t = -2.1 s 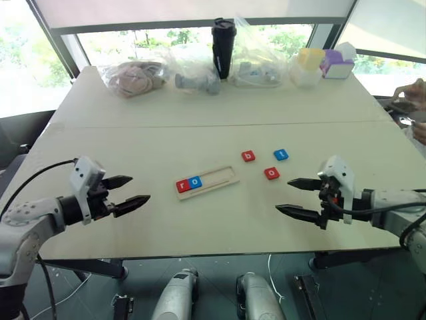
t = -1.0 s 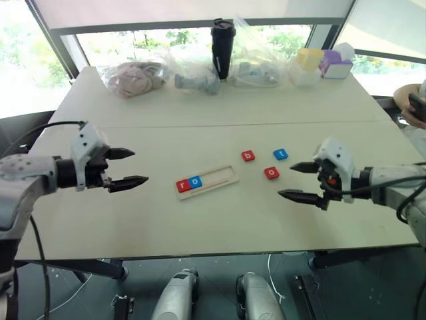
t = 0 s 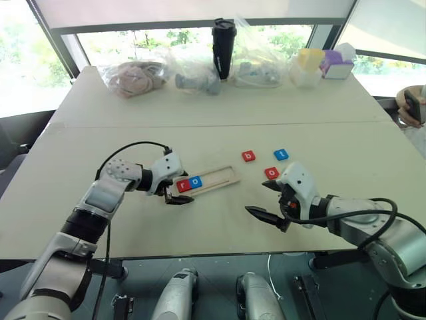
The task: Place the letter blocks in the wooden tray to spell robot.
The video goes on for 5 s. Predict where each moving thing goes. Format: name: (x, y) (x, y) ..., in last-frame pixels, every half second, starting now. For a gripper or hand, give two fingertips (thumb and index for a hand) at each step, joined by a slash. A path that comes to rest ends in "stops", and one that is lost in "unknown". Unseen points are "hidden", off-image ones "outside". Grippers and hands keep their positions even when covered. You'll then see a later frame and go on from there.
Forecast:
blue letter o block: (196, 182) (206, 182) (205, 185) (205, 185) (202, 186) stops
red letter b block: (248, 156) (248, 156) (249, 156) (249, 156) (246, 155) (245, 155) (253, 152) (290, 145) (294, 185) (282, 191) (282, 190)
black smartphone: (414, 106) (413, 107) (415, 105) (416, 105) (411, 100) (405, 91) (397, 86) (397, 91) (398, 98) (404, 103) (399, 105)
left gripper: (188, 175)/(194, 199) (190, 176)/(196, 199) (191, 175)/(191, 198) (191, 172)/(190, 199) (179, 170)/(182, 196) (158, 159)/(173, 182) (156, 162)/(173, 183) (169, 162)/(185, 186) (181, 163)/(194, 188) (180, 166)/(192, 191) (175, 176)/(180, 207)
right gripper: (261, 183)/(244, 207) (262, 183)/(245, 207) (268, 186)/(251, 208) (271, 182)/(252, 203) (270, 161)/(249, 179) (255, 147)/(232, 154) (260, 148)/(242, 150) (296, 140)/(279, 143) (300, 179)/(284, 181) (300, 180)/(276, 179) (292, 188)/(279, 210)
human hand: (408, 107)/(420, 123) (407, 107)/(418, 123) (410, 105)/(419, 123) (411, 106)/(419, 123) (406, 100)/(414, 117) (402, 91)/(409, 108) (394, 86)/(401, 102) (394, 91)/(402, 108) (394, 99)/(403, 115) (400, 104)/(407, 120) (395, 106)/(403, 122)

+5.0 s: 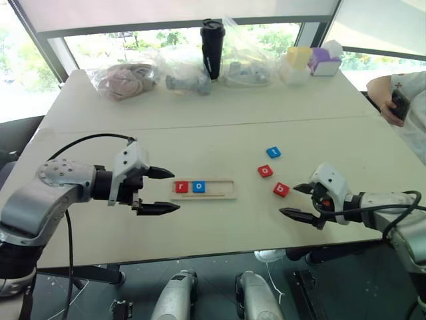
red letter b block: (282, 190) (284, 191) (263, 189) (236, 187) (216, 186) (210, 184) (210, 182) (212, 183) (206, 186) stops
black smartphone: (399, 105) (403, 85) (402, 81) (400, 80) (398, 80) stops
left gripper: (175, 176)/(180, 207) (175, 181)/(181, 213) (171, 180)/(178, 211) (167, 178)/(175, 208) (165, 179)/(174, 208) (164, 178)/(175, 206) (164, 176)/(175, 204) (164, 174)/(176, 202) stops
right gripper: (292, 188)/(279, 210) (288, 182)/(276, 202) (265, 183)/(259, 195) (237, 180)/(233, 193) (215, 178)/(214, 192) (209, 177)/(208, 190) (209, 175)/(208, 188) (211, 177)/(210, 189) (205, 179)/(205, 192) (203, 178)/(204, 192) (246, 157)/(234, 169)
human hand: (395, 106)/(403, 122) (399, 87)/(406, 104) (399, 82)/(405, 100) (397, 82)/(403, 100) (395, 81)/(400, 99) stops

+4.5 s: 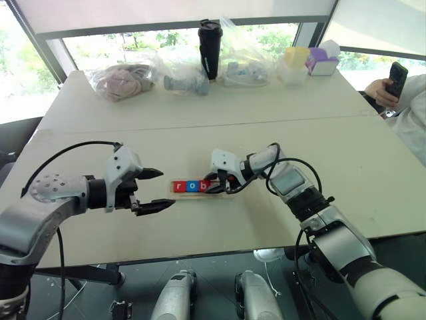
red letter o block: hidden hidden (262, 171) (263, 171) (268, 170) (284, 174) (270, 189) (272, 191) (274, 191) (270, 191) (217, 177)
left gripper: (164, 173)/(176, 201) (166, 172)/(178, 199) (168, 170)/(180, 198) (171, 171)/(183, 198) (171, 173)/(185, 199) (174, 172)/(186, 200) (177, 171)/(188, 199) (173, 174)/(182, 203) (177, 179)/(184, 211) (175, 181)/(184, 211) (169, 176)/(178, 205)
right gripper: (203, 178)/(204, 192) (246, 157)/(234, 169) (290, 137)/(264, 145) (273, 161)/(253, 169) (274, 164)/(259, 170) (293, 172)/(275, 174) (283, 187)/(258, 186) (286, 181)/(272, 206) (274, 177)/(272, 204) (272, 184)/(271, 197) (219, 171)/(217, 185)

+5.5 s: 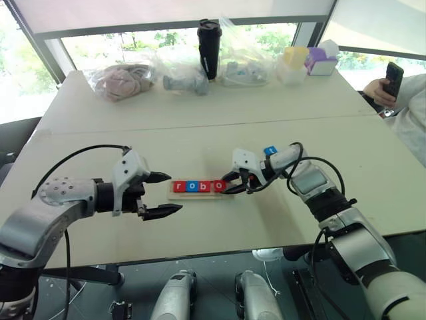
blue letter t block: (271, 152) (270, 152) hidden hidden hidden (271, 152) (271, 152) (271, 152) (270, 151) (274, 150) (284, 144)
left gripper: (172, 177)/(183, 206) (172, 177)/(184, 205) (172, 176)/(184, 204) (173, 175)/(185, 204) (173, 175)/(185, 203) (173, 174)/(184, 202) (174, 173)/(185, 201) (175, 172)/(186, 200) stops
right gripper: (221, 179)/(220, 193) (217, 177)/(217, 191) (217, 166)/(216, 190) (217, 158)/(214, 182) (219, 155)/(215, 179) (228, 157)/(224, 182) (226, 163)/(223, 190) (241, 156)/(231, 177) (280, 138)/(258, 147) (280, 146)/(263, 149) (289, 148)/(272, 151)

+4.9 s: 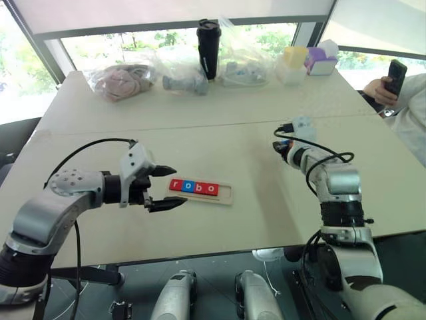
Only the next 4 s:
blue letter t block: (284, 144) hidden hidden (266, 189) (267, 189) (248, 186) (234, 189) (231, 189) (228, 189)
left gripper: (177, 171)/(188, 199) (182, 171)/(192, 199) (181, 173)/(189, 203) (179, 180)/(186, 210) (178, 181)/(186, 211) (175, 179)/(183, 209) (175, 178)/(184, 208) (175, 177)/(185, 207) (176, 177)/(186, 205)
right gripper: (291, 141)/(274, 144) (280, 176)/(264, 178) (279, 171)/(265, 186) (276, 177)/(268, 203) (268, 178)/(264, 198) (250, 179)/(247, 194) (235, 179)/(232, 196) (230, 175)/(228, 197) (226, 171)/(224, 197)

